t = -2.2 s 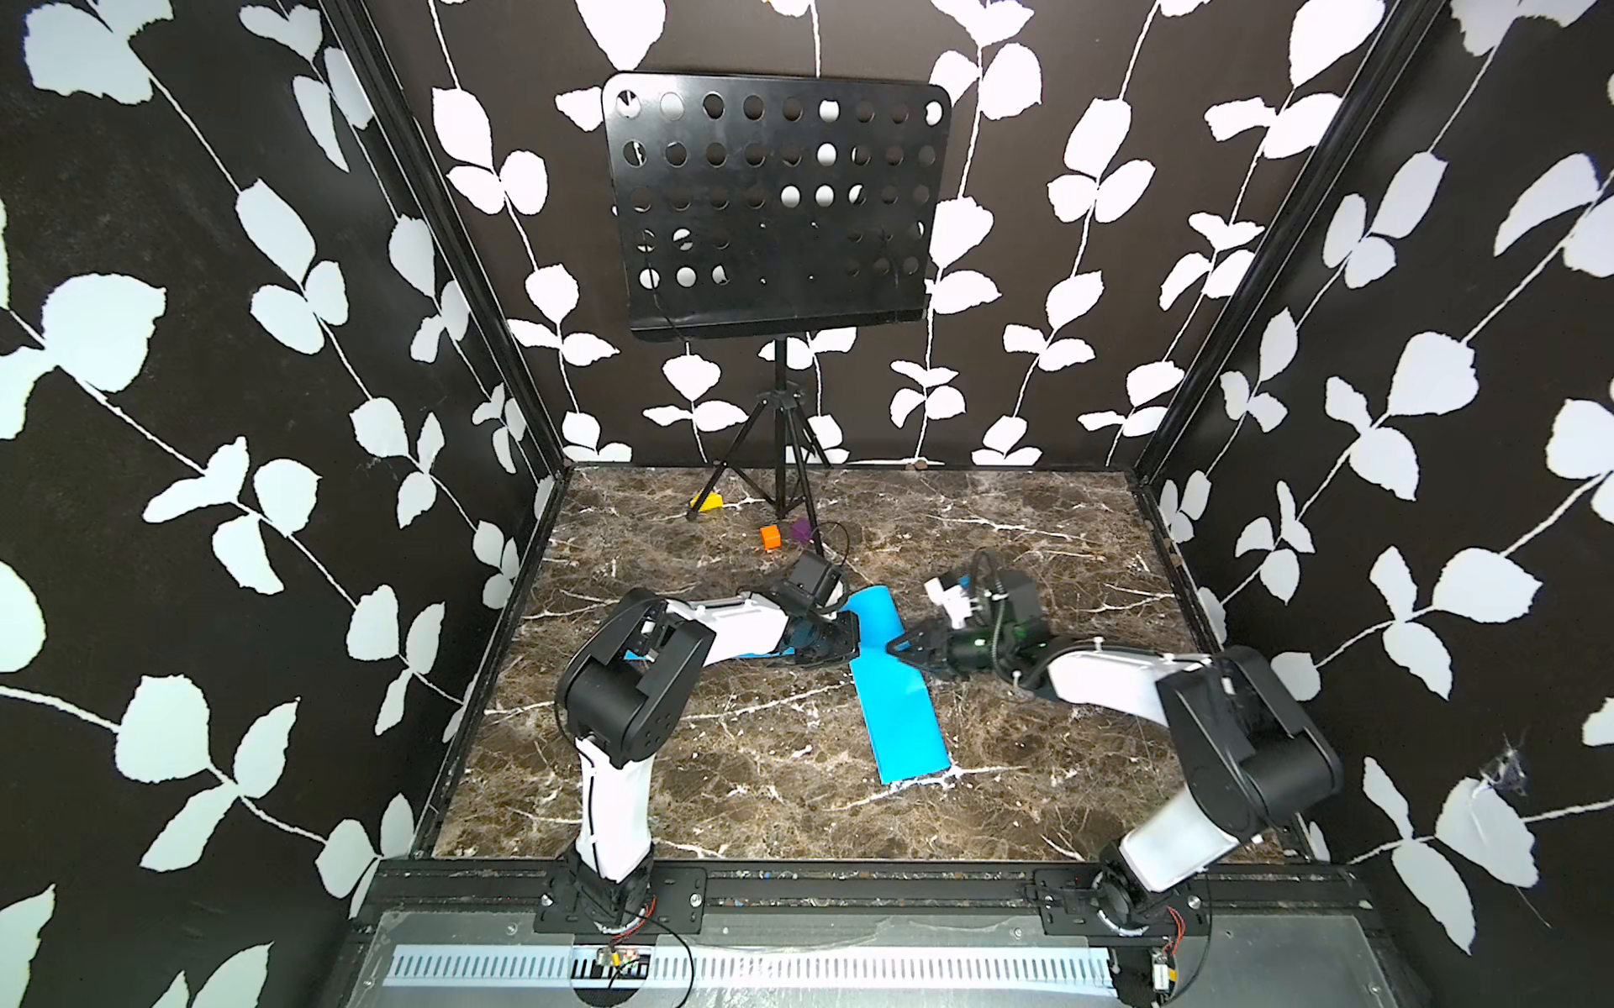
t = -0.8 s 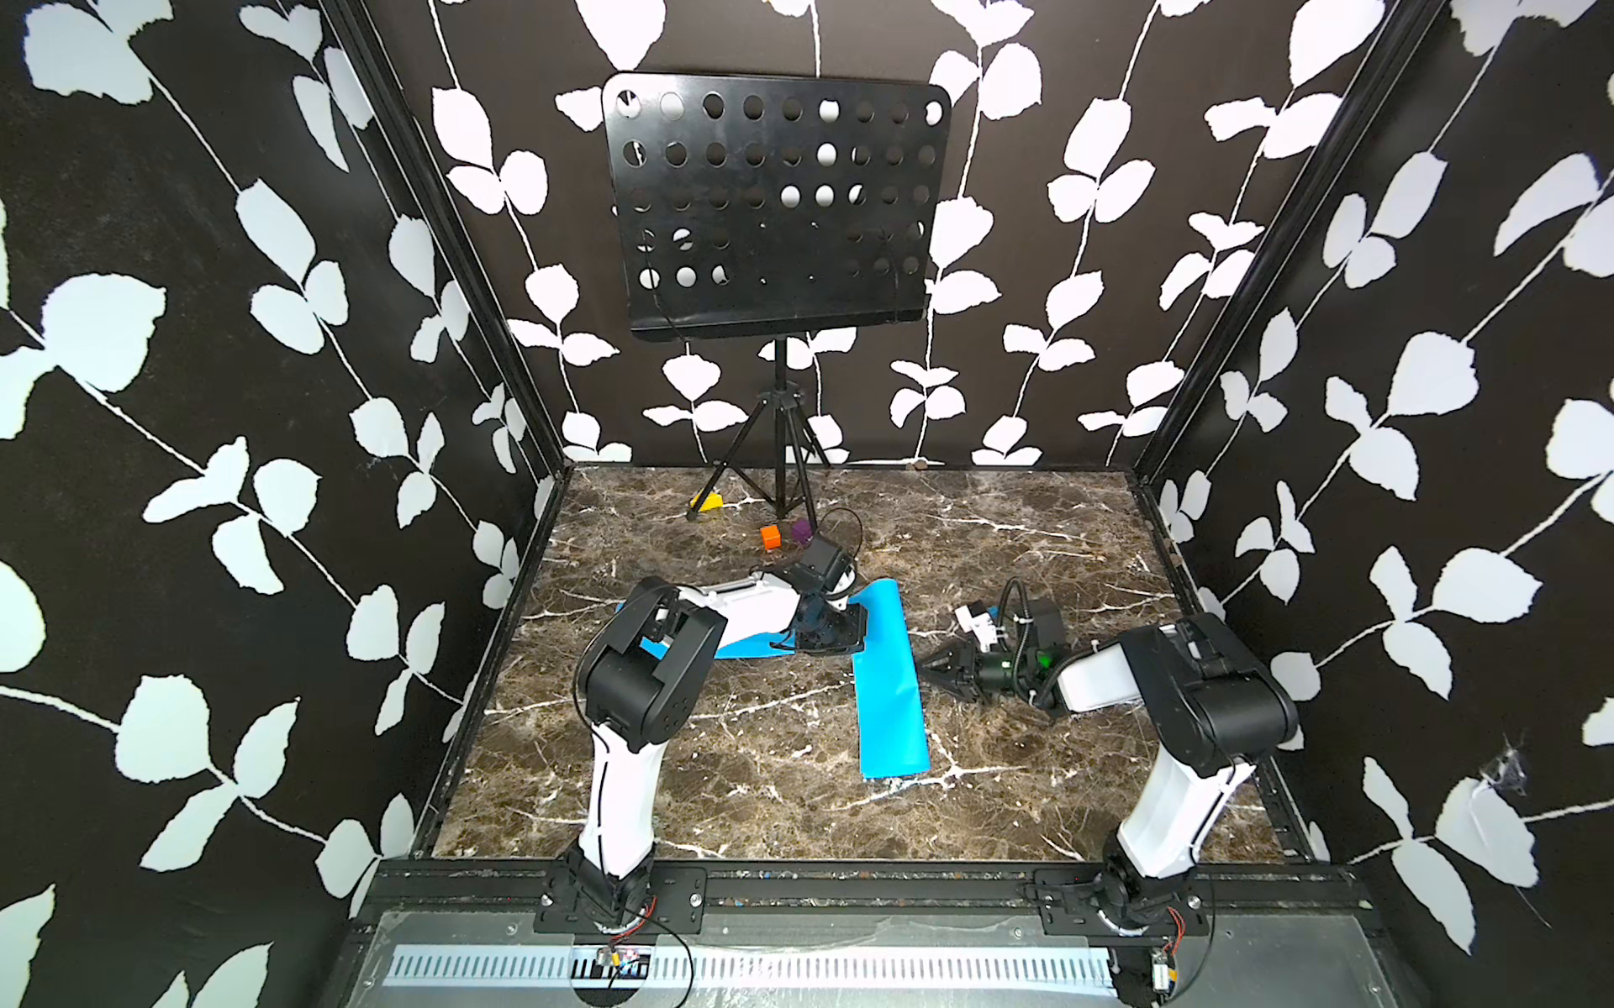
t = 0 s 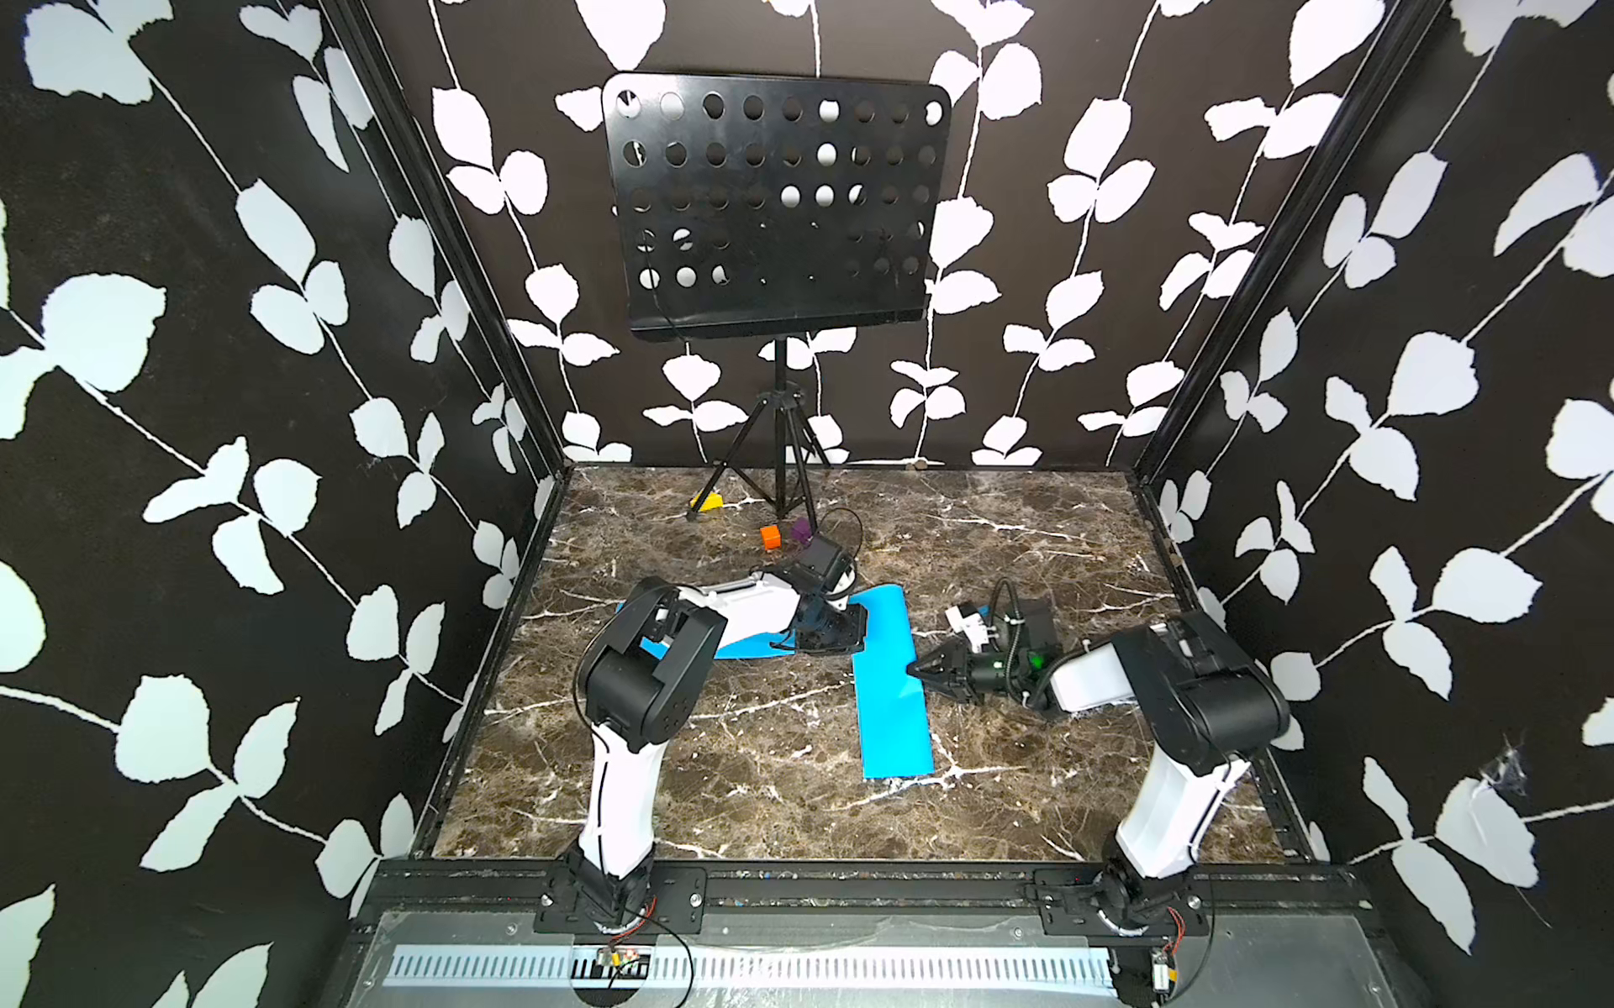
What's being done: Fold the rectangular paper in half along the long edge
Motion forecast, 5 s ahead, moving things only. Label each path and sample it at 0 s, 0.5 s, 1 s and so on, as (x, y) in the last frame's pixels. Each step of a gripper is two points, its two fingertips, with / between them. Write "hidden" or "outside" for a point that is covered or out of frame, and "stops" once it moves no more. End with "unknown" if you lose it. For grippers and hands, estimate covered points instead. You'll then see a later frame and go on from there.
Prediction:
robot's left gripper: (862, 648)/(862, 648) (858, 647)/(881, 644) (849, 644)/(862, 642) (845, 693)/(845, 693) (848, 690)/(848, 690) (847, 689)/(847, 689) (830, 688)/(840, 688) (831, 679)/(846, 679) (835, 683)/(854, 682) (844, 683)/(860, 680) (851, 682)/(853, 682)

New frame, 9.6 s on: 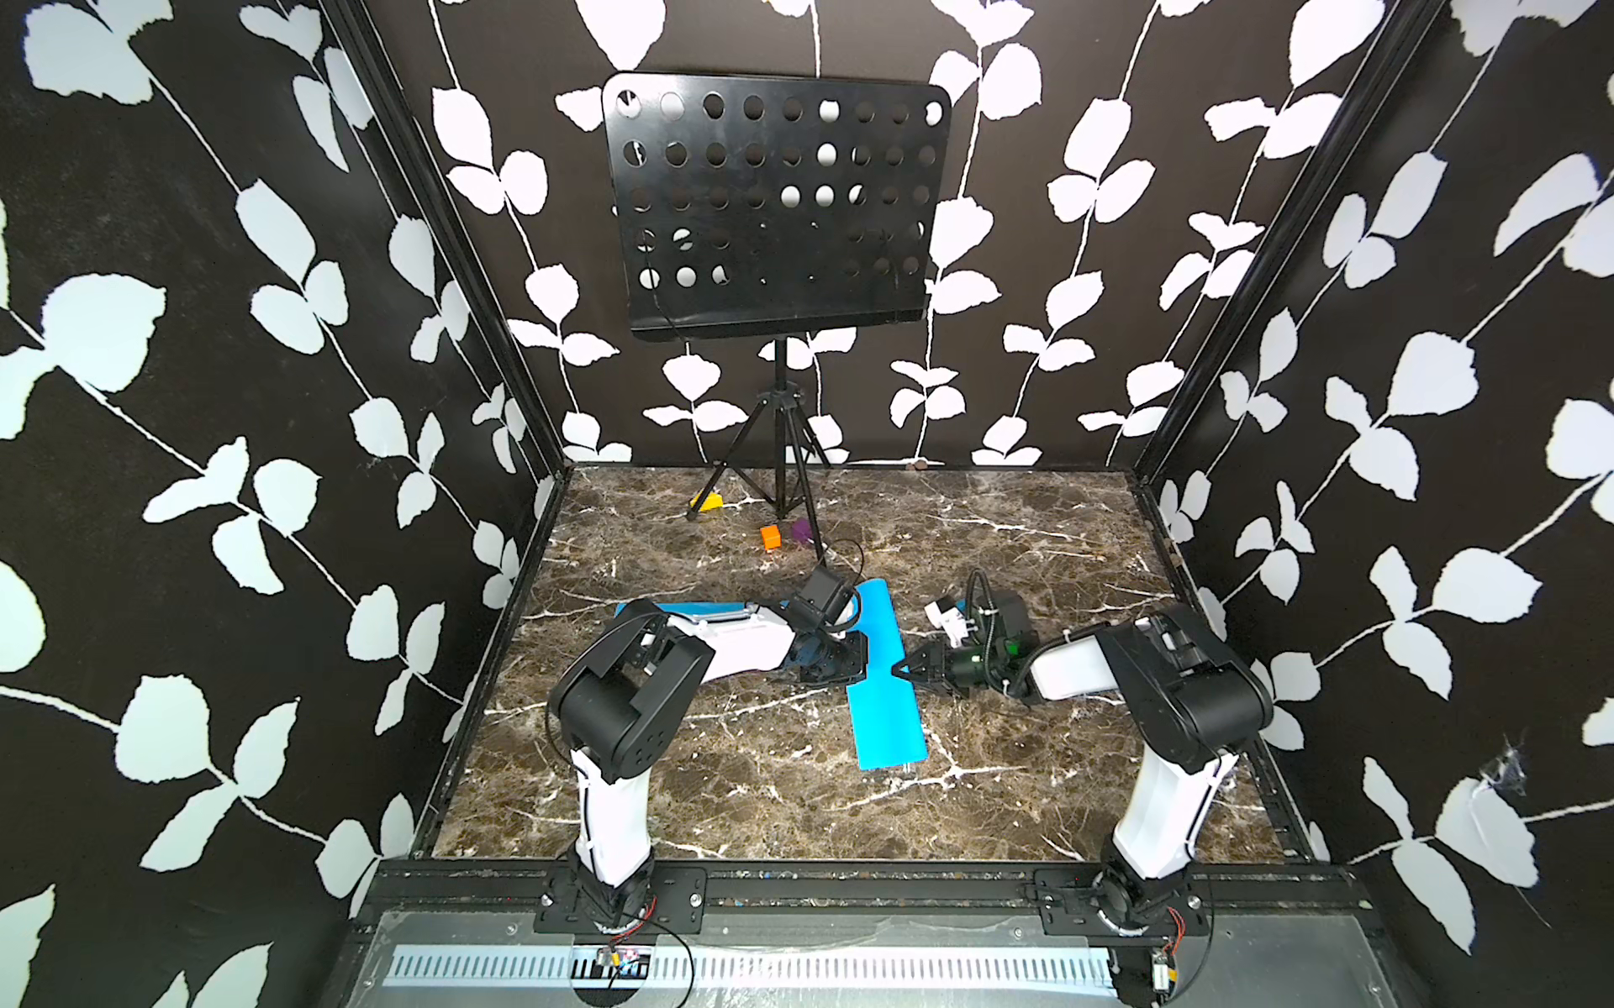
robot's right gripper: (892, 672)/(897, 676) (892, 669)/(899, 674) (892, 665)/(901, 672) (898, 651)/(899, 651) (889, 632)/(890, 633) (878, 606)/(886, 612) (877, 604)/(884, 610) (871, 590)/(872, 591) (864, 575)/(866, 576) (868, 587)/(882, 596) (897, 651)/(909, 658)

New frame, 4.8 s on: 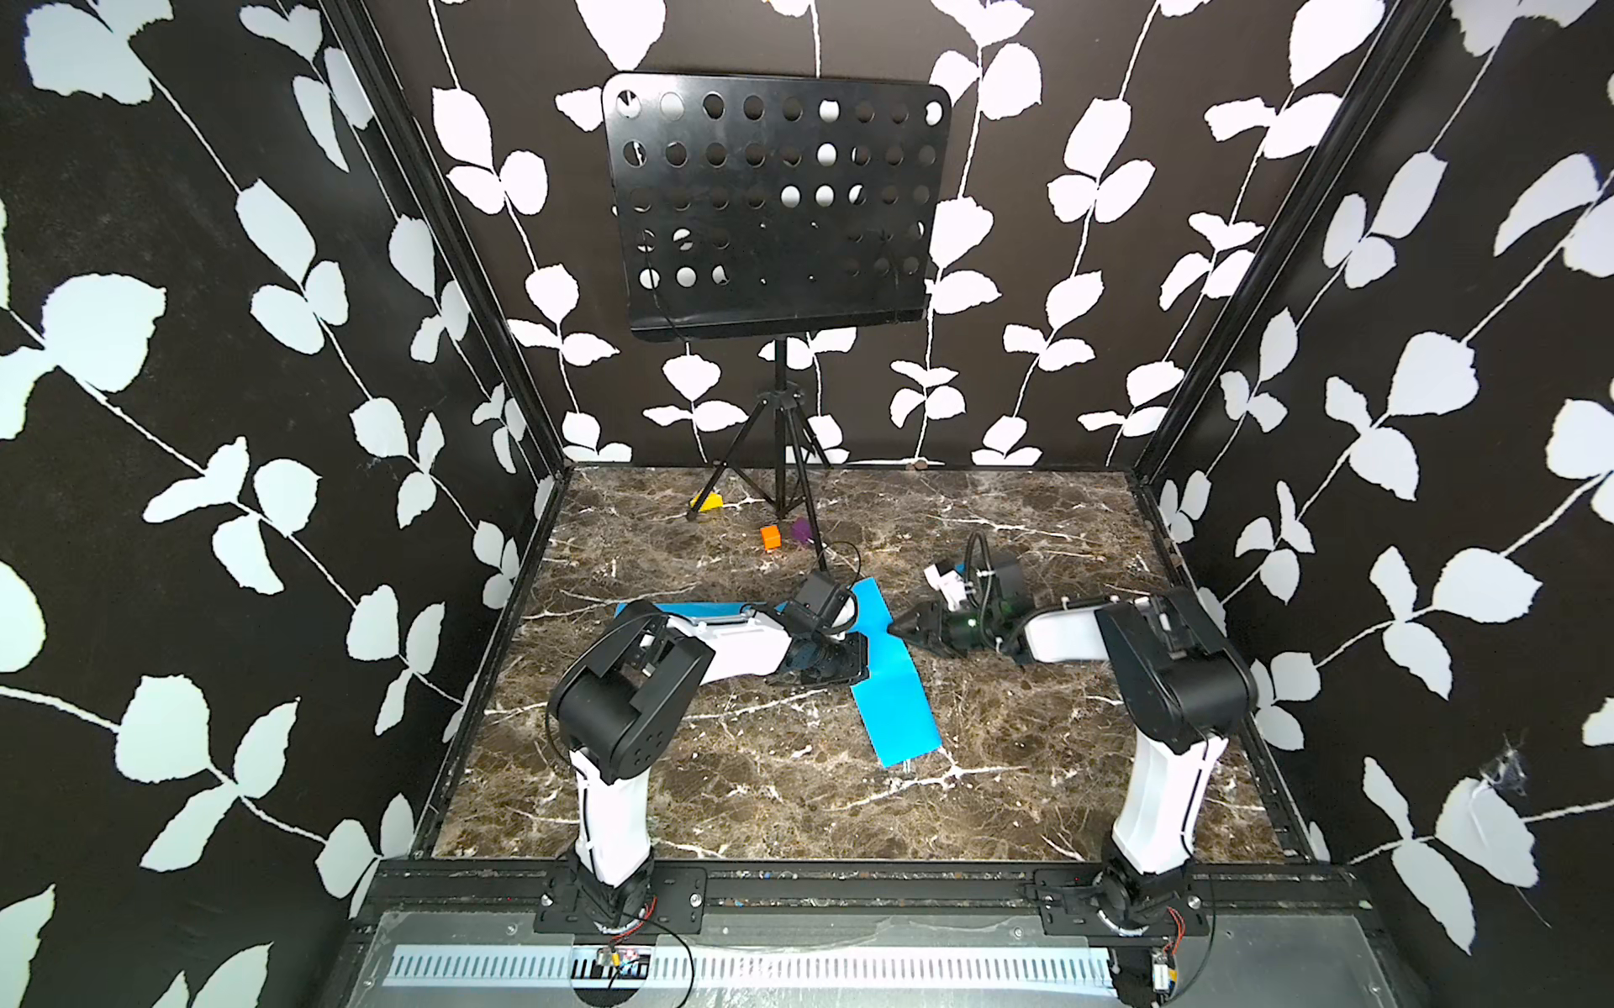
robot's right gripper: (888, 630)/(901, 639) (906, 680)/(907, 680) (909, 695)/(913, 697) (908, 710)/(917, 716) (907, 728)/(915, 733) (908, 746)/(909, 747) (916, 761)/(917, 762) (907, 763)/(914, 769) (907, 765)/(916, 773) (921, 713)/(944, 724) (896, 633)/(912, 636)

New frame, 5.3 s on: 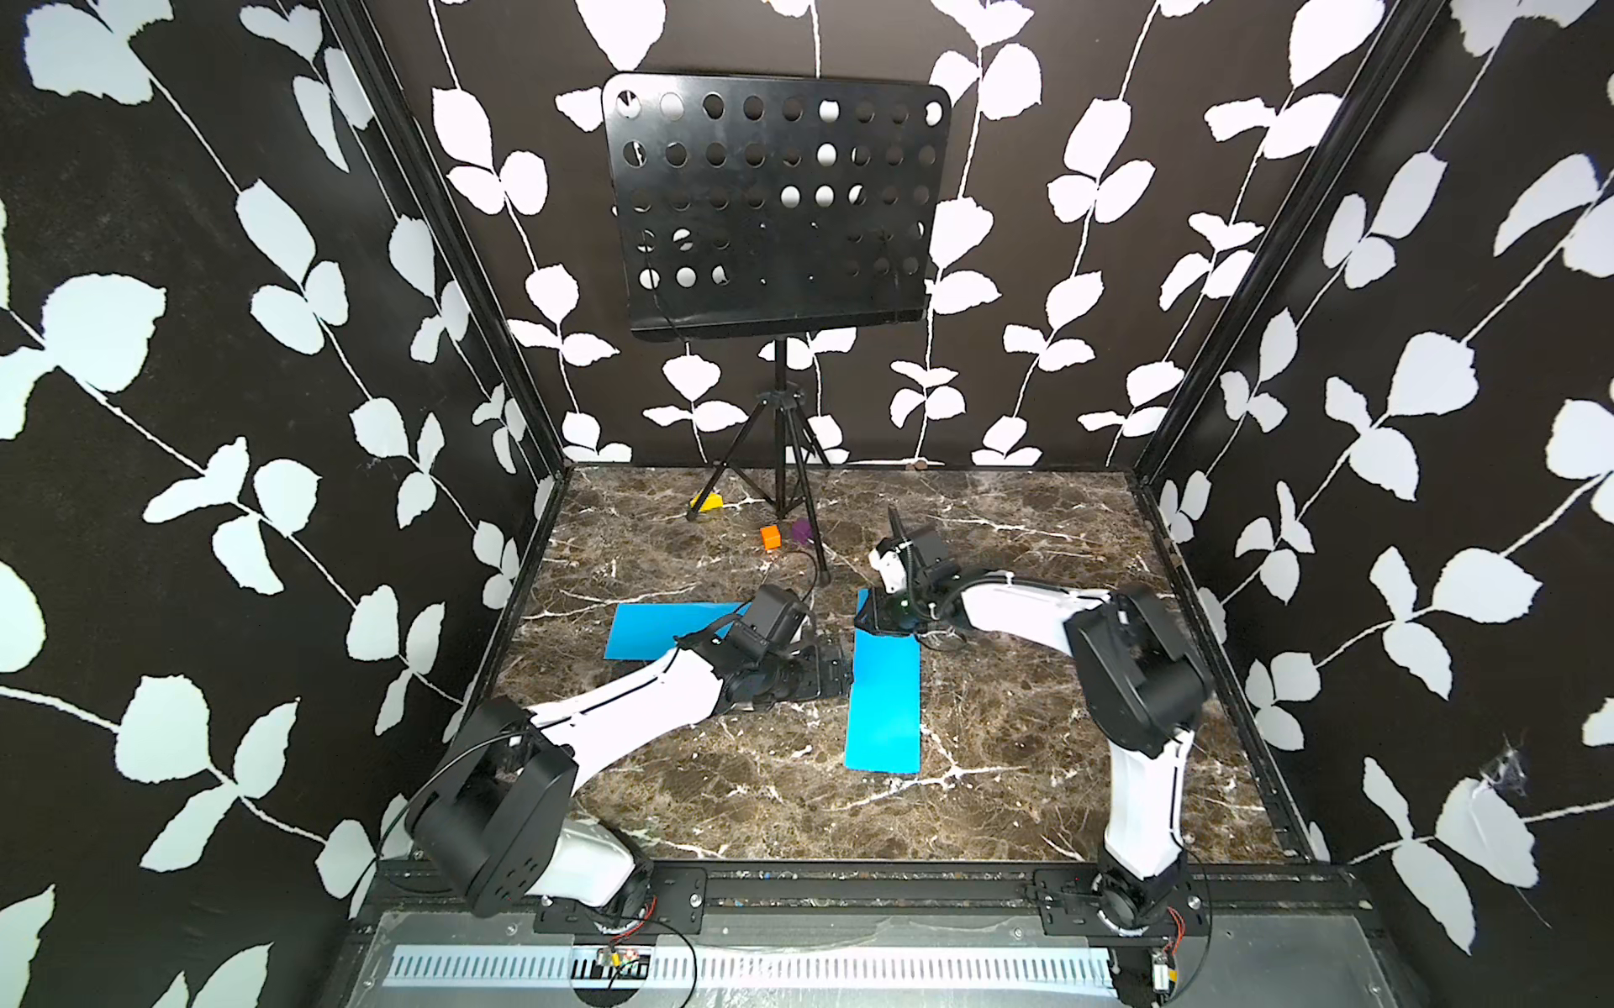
folded blue paper: (885, 678) (912, 681) (958, 688) (952, 688) stops
robot's left gripper: (798, 687)/(851, 679) (793, 683)/(848, 675) (817, 678)/(872, 674) (922, 674)/(928, 675) (909, 704)/(914, 705) (905, 704)/(910, 705) (894, 702)/(899, 702) (892, 700)/(897, 700) (887, 695)/(892, 695) (890, 690)/(896, 689) (874, 671)/(899, 670)
robot's right gripper: (856, 621)/(864, 622) (908, 608)/(916, 610) (985, 674)/(997, 679) (978, 671)/(998, 679) (951, 688)/(970, 698) (929, 705)/(931, 705) (971, 729)/(972, 730) (1010, 747)/(1012, 748) (1050, 763)/(1052, 763) (991, 685)/(1007, 690) (955, 663)/(990, 668)

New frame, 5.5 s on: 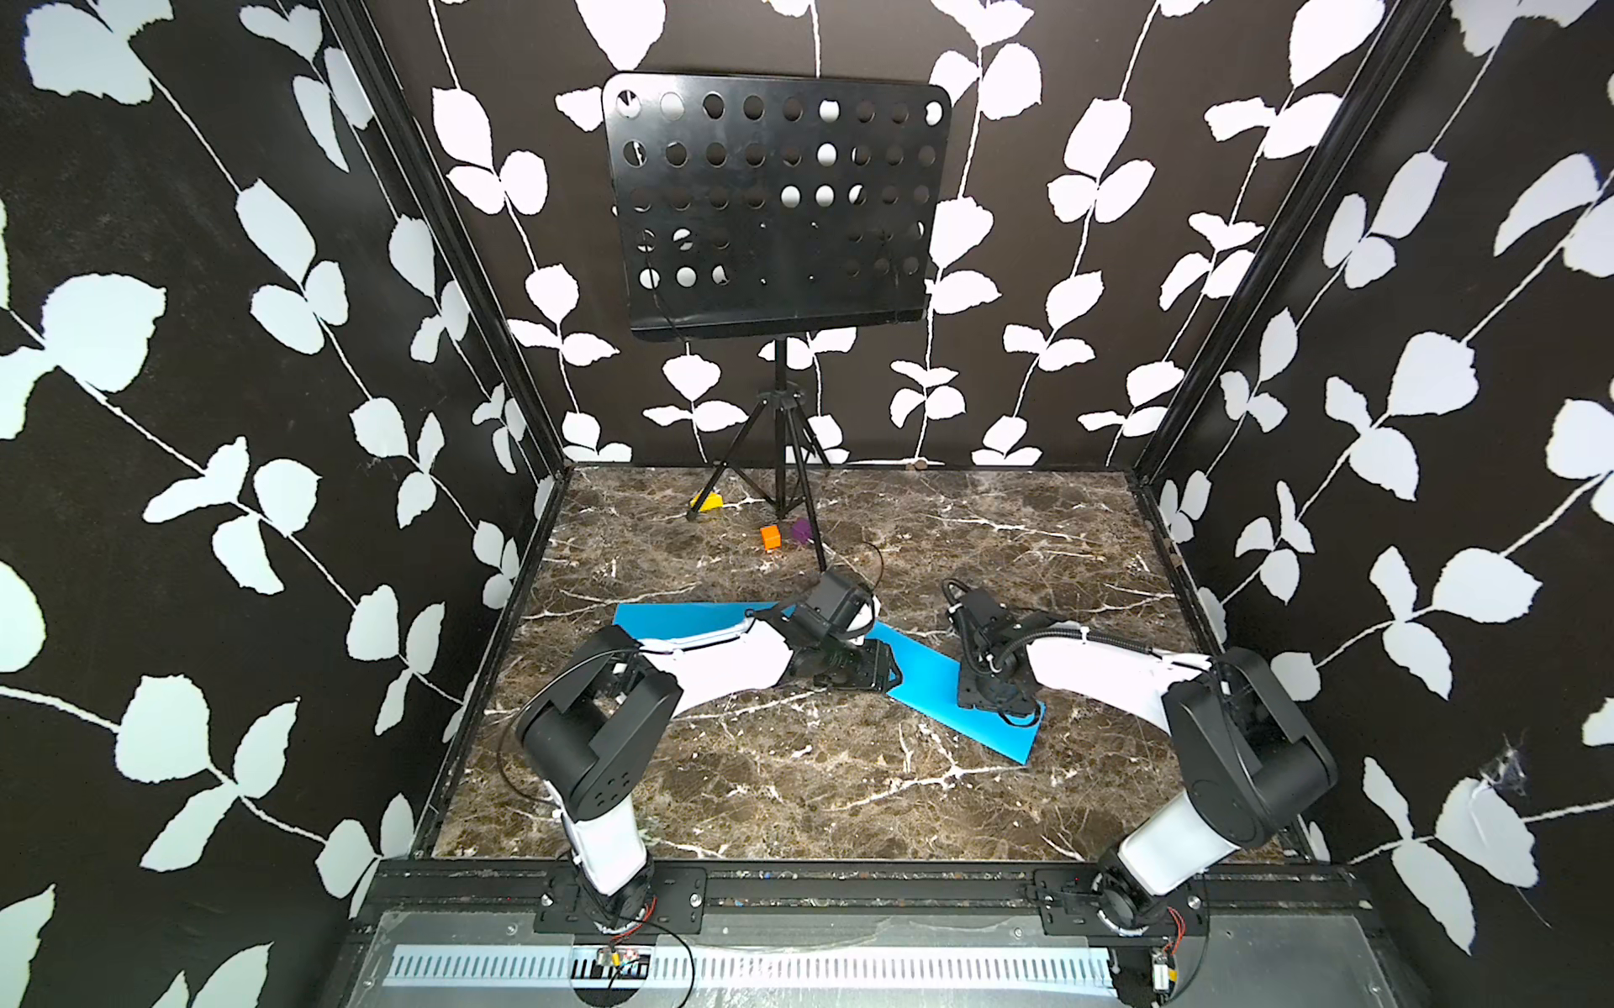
folded blue paper: (941, 688) (941, 688) (941, 688) (941, 688) (940, 688) (939, 686) (938, 685) (938, 683) (926, 662) (911, 637) (910, 635)
robot's left gripper: (875, 680)/(901, 680) (925, 696)/(927, 696) (899, 694)/(901, 694) (878, 685)/(880, 685) (848, 666)/(851, 665) (820, 655)/(822, 654) (784, 618)/(826, 616) (741, 624)/(798, 622) (722, 628)/(782, 626) (668, 616)/(730, 626) (640, 615)/(700, 627)
robot's right gripper: (969, 697)/(1002, 702) (968, 697)/(1000, 704) (969, 697)/(1000, 704) (969, 696)/(999, 703) (969, 696)/(999, 703) (966, 694)/(997, 700) (927, 694)/(983, 695) (937, 727)/(983, 729) (915, 661)/(958, 661) (976, 595)/(1041, 595) (1043, 628)/(1107, 626)

